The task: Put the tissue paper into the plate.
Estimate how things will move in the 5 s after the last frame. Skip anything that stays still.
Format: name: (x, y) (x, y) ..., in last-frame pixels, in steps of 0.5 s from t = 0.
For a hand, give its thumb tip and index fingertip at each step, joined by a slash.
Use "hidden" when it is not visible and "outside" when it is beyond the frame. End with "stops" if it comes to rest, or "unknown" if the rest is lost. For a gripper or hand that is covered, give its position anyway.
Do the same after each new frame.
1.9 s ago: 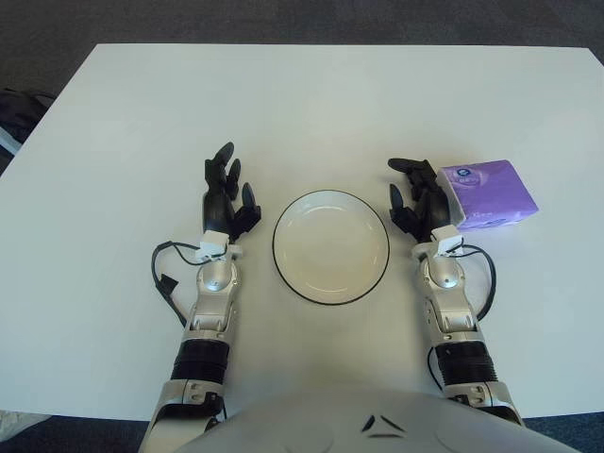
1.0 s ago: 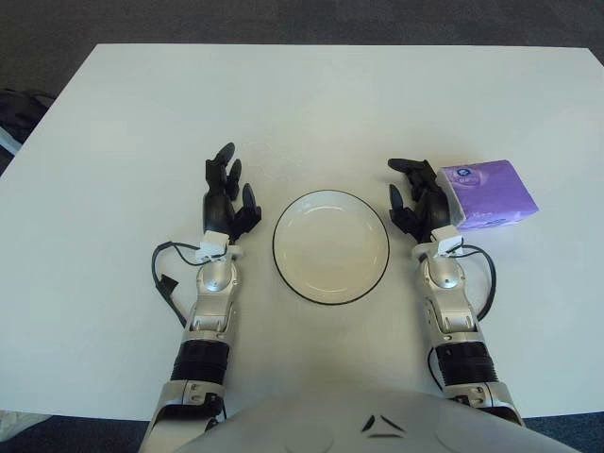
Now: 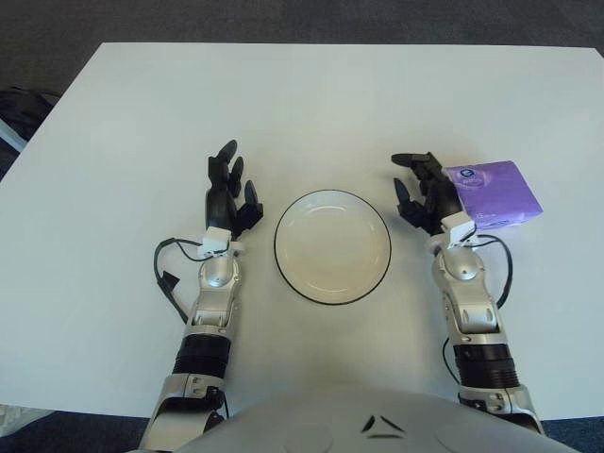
left robot hand: (249, 182)/(234, 142) (250, 180)/(235, 140) (250, 179)/(236, 139) (250, 178)/(236, 138) (252, 175)/(237, 137) (253, 173)/(239, 135) (254, 172)/(240, 133) stops
right robot hand: (396, 179)/(394, 158) (415, 145)/(415, 112) (437, 126)/(445, 86) (459, 112)/(475, 65) (469, 140)/(489, 63) (478, 169)/(490, 70) (494, 192)/(482, 94) (507, 205)/(473, 114) (509, 211)/(465, 126) (498, 216)/(456, 138) (490, 220)/(449, 148)

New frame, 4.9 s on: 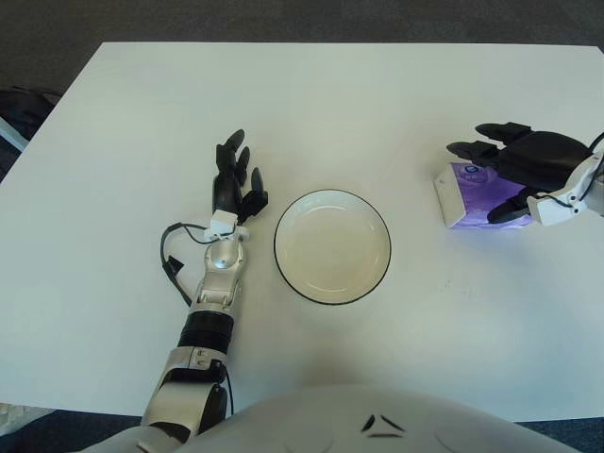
purple tissue pack: (489, 195) (489, 195) (489, 195) (490, 196) (492, 196) (494, 196) (494, 195) (488, 186) (485, 179) (482, 178) (478, 174)
right robot hand: (490, 219)/(448, 147) (489, 223)/(449, 152) (488, 226)/(450, 156) (487, 229)/(453, 159) (487, 231)/(457, 160) (487, 232)/(462, 160) (482, 230)/(460, 159) (465, 217)/(461, 154) (452, 206)/(466, 150) (449, 204)/(464, 151) (445, 200)/(458, 146)

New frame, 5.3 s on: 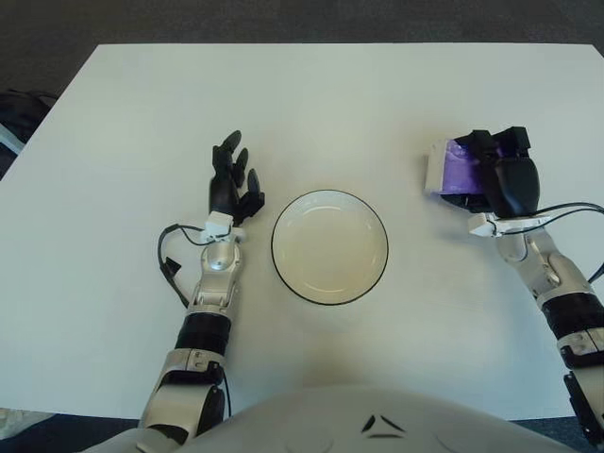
purple tissue pack: (474, 169) (462, 126) (444, 120) (402, 133) (378, 173) (351, 194) (341, 201) (330, 209) (322, 217) (325, 232) (327, 246)
right robot hand: (442, 196)/(455, 141) (428, 161)/(448, 91) (412, 160)/(429, 85) (385, 177)/(385, 95) (379, 214)/(357, 133) (360, 237)/(325, 155) (352, 243)/(312, 162) (345, 250)/(299, 168) (340, 254)/(288, 173) (347, 252)/(284, 170) (353, 250)/(279, 166)

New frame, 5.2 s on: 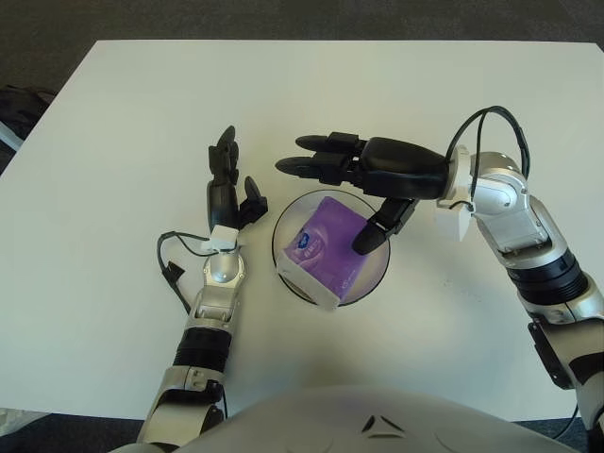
left robot hand: (248, 177)/(231, 127) (249, 167)/(233, 122) (250, 165)/(235, 121) (251, 165)/(236, 122) (250, 172)/(235, 131) (250, 177)/(236, 136) stops
right robot hand: (356, 249)/(277, 165) (358, 244)/(282, 163) (360, 197)/(323, 110) (363, 154)/(364, 68) (378, 158)/(394, 92) (387, 174)/(402, 116) (399, 178)/(415, 123) (419, 178)/(437, 127) (440, 177)/(459, 131) (446, 176)/(458, 135) (445, 176)/(454, 137)

